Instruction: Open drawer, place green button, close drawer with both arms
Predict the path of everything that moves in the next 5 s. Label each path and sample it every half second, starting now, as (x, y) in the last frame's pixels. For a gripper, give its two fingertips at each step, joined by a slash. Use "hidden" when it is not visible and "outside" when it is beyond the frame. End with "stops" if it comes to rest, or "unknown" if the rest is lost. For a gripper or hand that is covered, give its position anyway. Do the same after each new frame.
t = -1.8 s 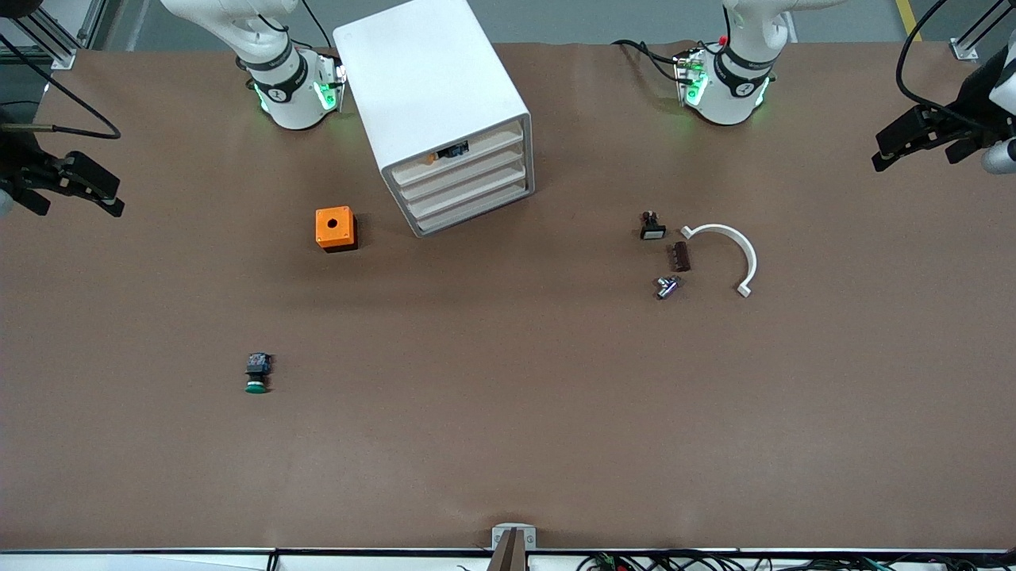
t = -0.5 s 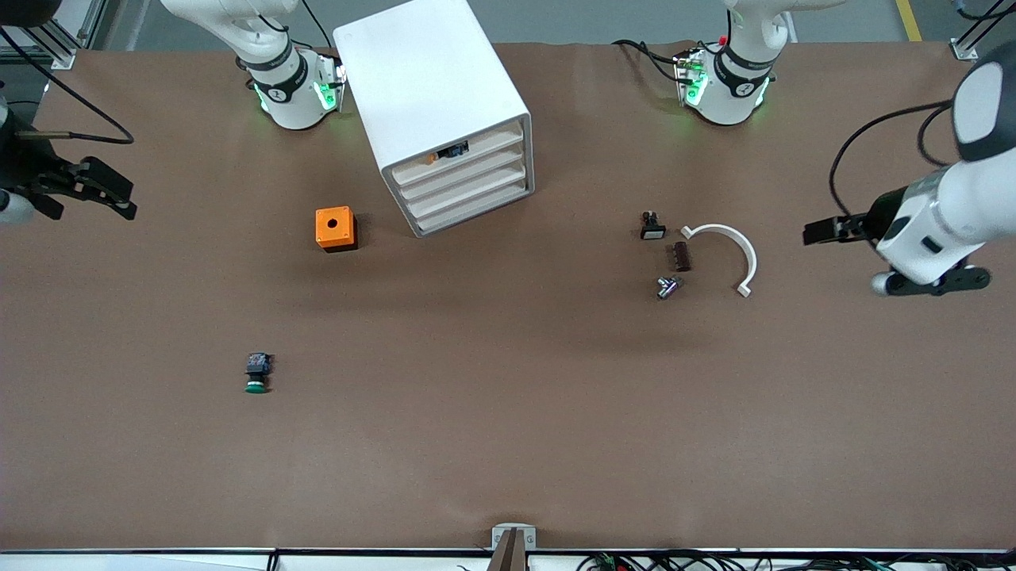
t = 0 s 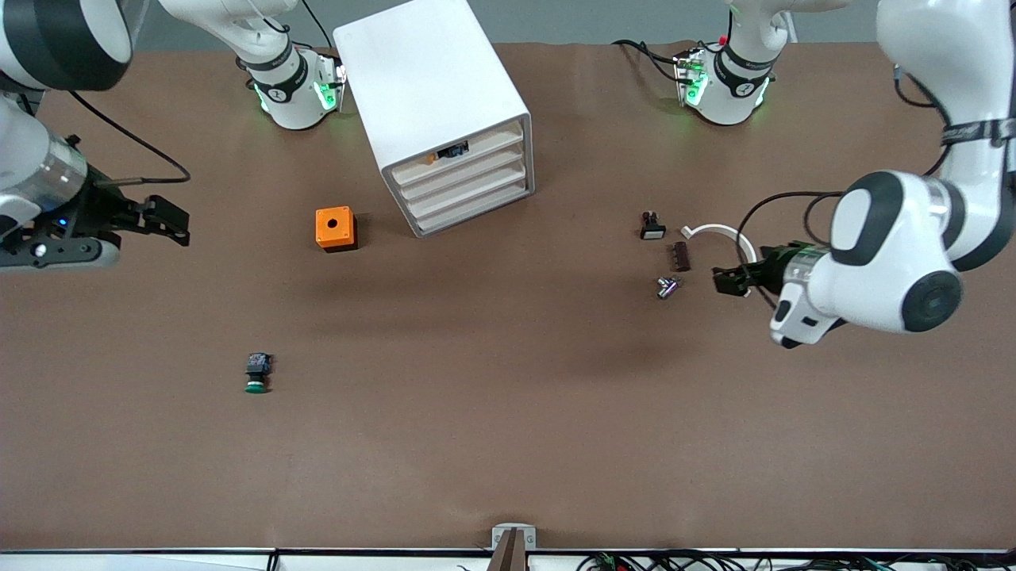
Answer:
green push button: (257, 373) (257, 373) (257, 373) (257, 373) (257, 373) (257, 373) (256, 371) (253, 352) (308, 310) (364, 286) (418, 265)
white drawer: (449, 155) (449, 155) (449, 155) (449, 155) (449, 155) (449, 155) (449, 155) (449, 155) (449, 155) (462, 178) (476, 205)
robot's left gripper: (715, 273)/(758, 252) (627, 293)/(655, 255) (548, 302)/(558, 260) (512, 276)/(510, 235) (492, 244)/(489, 207) (481, 222)/(476, 196) (487, 213)/(482, 193) (485, 215)/(480, 195) (477, 199)/(474, 184) (477, 196)/(475, 191) (510, 253)/(509, 249)
robot's right gripper: (122, 245)/(185, 241) (170, 307)/(226, 302) (191, 356)/(240, 354) (215, 372)/(259, 374) (226, 367)/(268, 370) (233, 363)/(272, 366) (246, 364)/(264, 365) (244, 340)/(264, 342) (299, 292)/(320, 298) (366, 265)/(386, 276) (424, 245)/(439, 261)

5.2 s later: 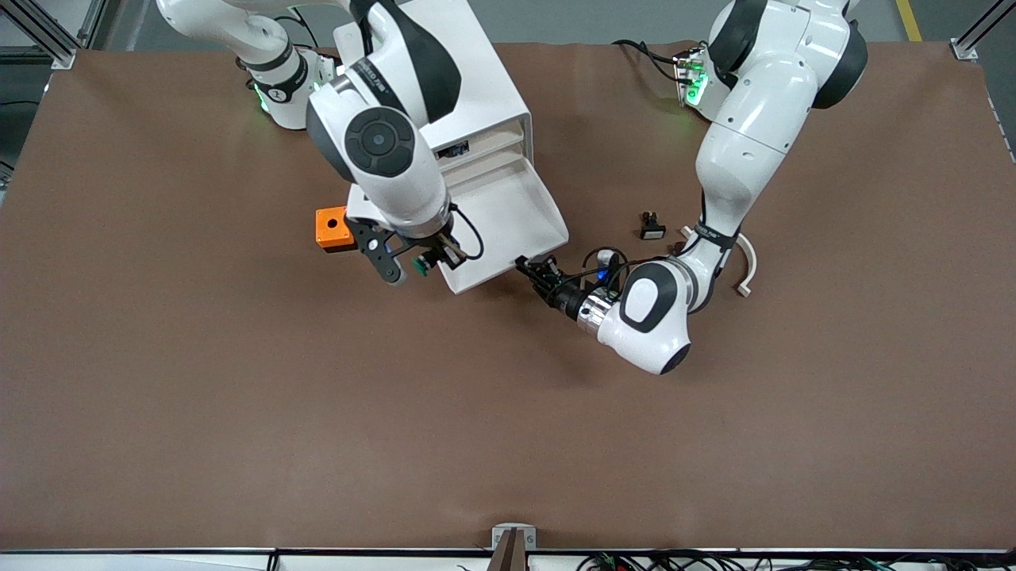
green push button: (430, 259) (470, 236) (488, 238) (492, 243) (495, 248) (495, 249) (495, 249) (495, 249) (495, 249) (489, 236) (475, 211)
white drawer: (483, 217) (489, 232) (489, 232) (489, 232) (489, 232) (489, 232) (489, 232) (489, 232) (489, 232) (483, 219) (469, 193)
robot's left gripper: (518, 264)/(517, 260) (532, 284)/(531, 272) (597, 312)/(595, 276) (649, 321)/(648, 274) (702, 329)/(713, 278) (684, 330)/(714, 292) (619, 315)/(654, 288) (562, 306)/(597, 285) (545, 294)/(580, 276) (524, 271)/(559, 254) (507, 243)/(543, 229)
robot's right gripper: (438, 239)/(451, 256) (482, 215)/(494, 232) (492, 224)/(503, 240) (496, 235)/(506, 250) (485, 222)/(507, 256) (400, 207)/(432, 246) (273, 201)/(316, 233) (184, 205)/(233, 222) (127, 213)/(186, 219) (80, 211)/(144, 213) (55, 209)/(121, 209)

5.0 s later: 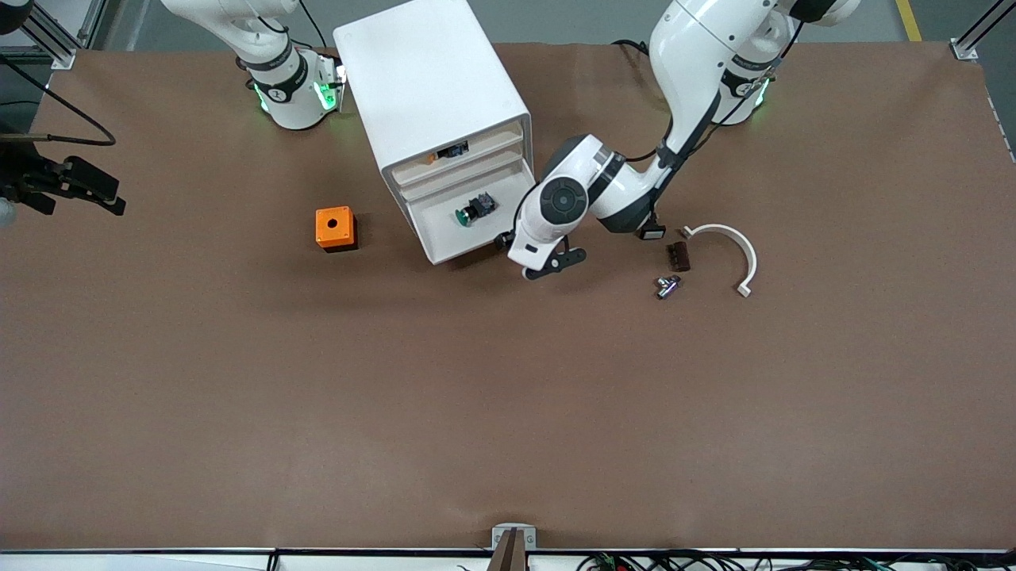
green push button: (475, 209) (465, 189) hidden hidden hidden hidden hidden hidden hidden hidden hidden
white drawer: (468, 192) (456, 168) (449, 155) stops
robot's left gripper: (506, 242)/(542, 228) (492, 219)/(529, 206) (489, 207)/(526, 195) (484, 201)/(521, 190) (496, 229)/(534, 217) (562, 288)/(601, 267) (674, 316)/(718, 295) (764, 267)/(819, 249) (797, 255)/(859, 237) (836, 239)/(900, 223) (872, 204)/(942, 191)

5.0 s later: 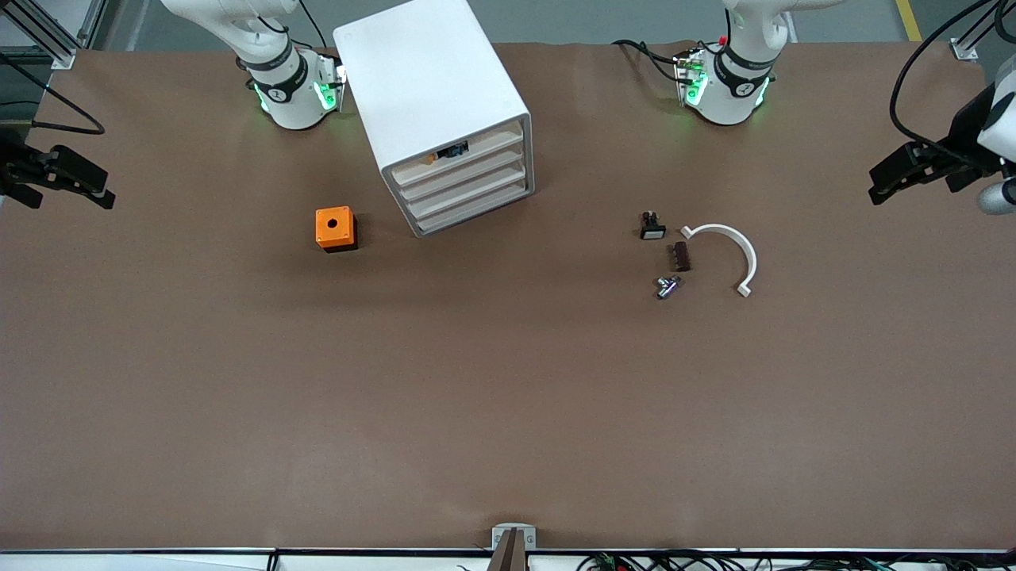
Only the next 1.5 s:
robot's left gripper: (873, 201)/(944, 189) (878, 184)/(949, 174) (870, 164)/(938, 156) (856, 165)/(924, 158)

